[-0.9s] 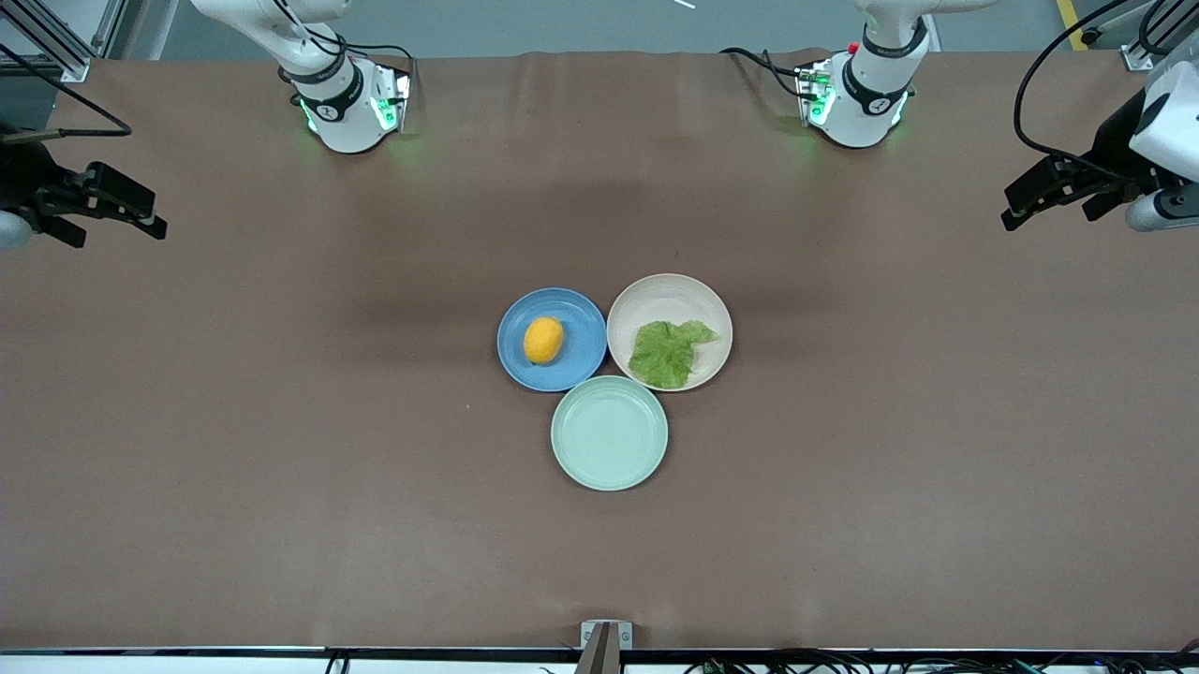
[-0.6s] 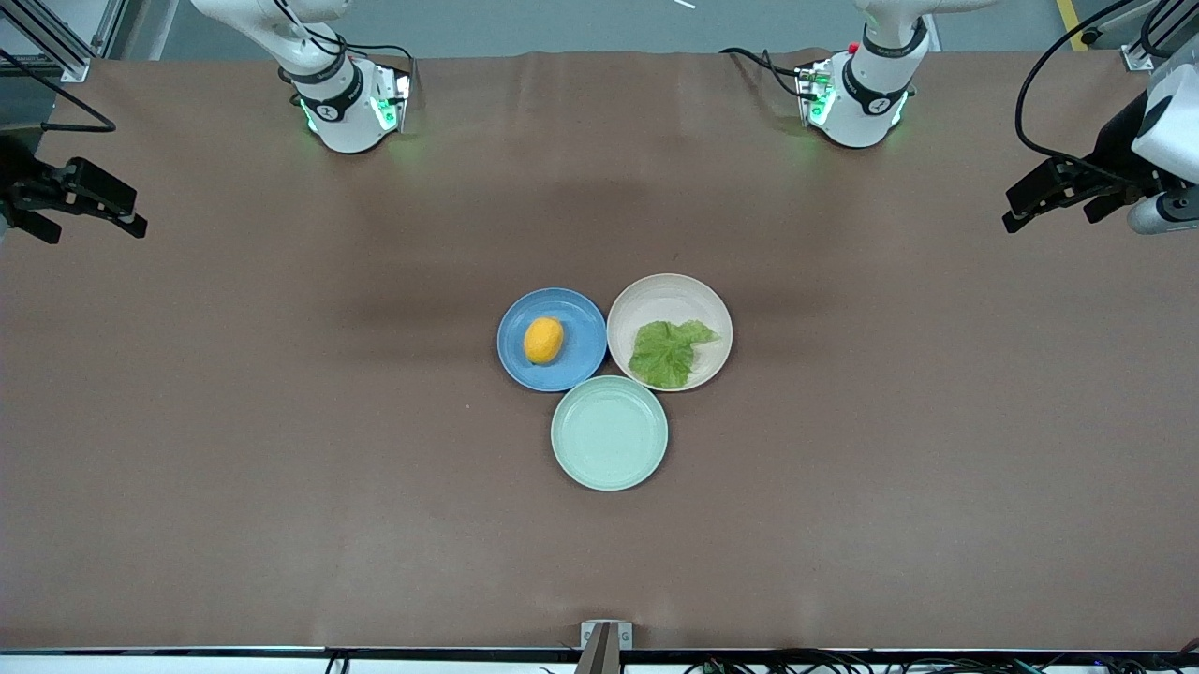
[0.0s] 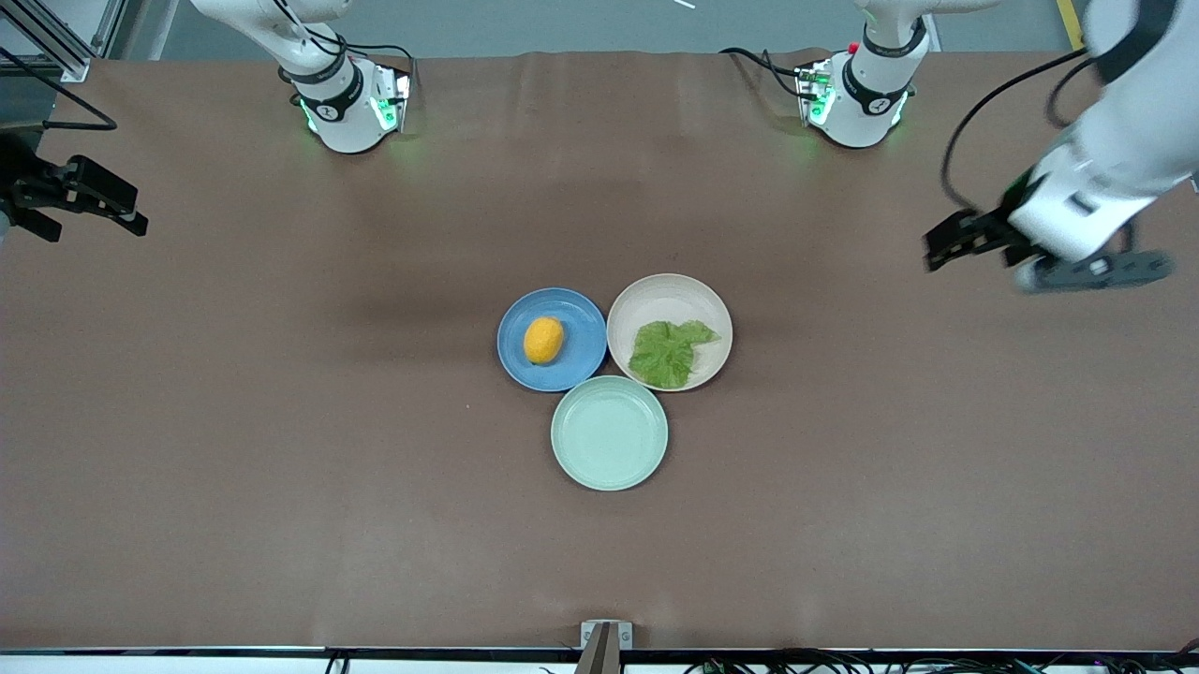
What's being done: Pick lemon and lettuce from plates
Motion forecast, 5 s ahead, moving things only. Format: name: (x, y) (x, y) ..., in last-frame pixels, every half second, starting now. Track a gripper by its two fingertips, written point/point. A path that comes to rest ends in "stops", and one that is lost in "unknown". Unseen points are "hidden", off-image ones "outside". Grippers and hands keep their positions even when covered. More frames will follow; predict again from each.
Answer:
yellow lemon: (543, 341) (543, 341) (543, 341) (543, 341) (543, 341) (532, 341) (511, 341) (490, 341) (361, 360) (278, 378) (272, 382)
green lettuce leaf: (669, 352) (669, 352) (669, 352) (671, 352) (694, 361) (749, 370) (815, 371) (881, 372) stops
robot's left gripper: (927, 268)/(998, 263) (732, 339)/(788, 326) (670, 362)/(713, 348) (673, 361)/(695, 354) (685, 366)/(686, 365) (792, 369)/(794, 368) (903, 377)/(905, 376) (906, 379)/(909, 377) (906, 395)/(940, 372) (977, 370)/(1031, 337) (1043, 334)/(1114, 309)
robot's right gripper: (64, 234)/(143, 229) (245, 254)/(319, 249) (442, 295)/(502, 288) (531, 301)/(582, 304) (504, 321)/(552, 330) (515, 328)/(559, 340) (525, 334)/(556, 342) (498, 331)/(531, 339) (341, 349)/(378, 350) (241, 382)/(275, 379) (256, 378)/(289, 375)

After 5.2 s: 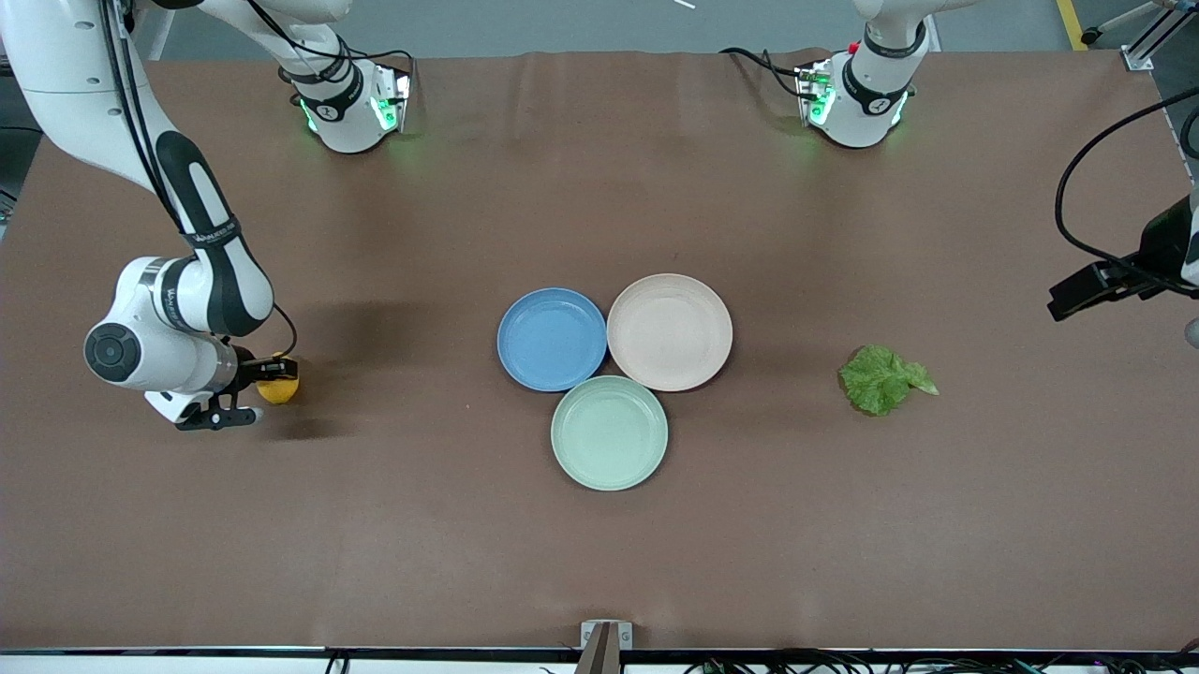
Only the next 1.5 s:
robot's left gripper: (1057, 314)/(1135, 294) (1039, 279)/(1118, 265) (1014, 238)/(1087, 226) (987, 235)/(1062, 228)
robot's right gripper: (258, 377)/(290, 374) (229, 372)/(279, 368) (129, 298)/(194, 292) (97, 263)/(172, 253)

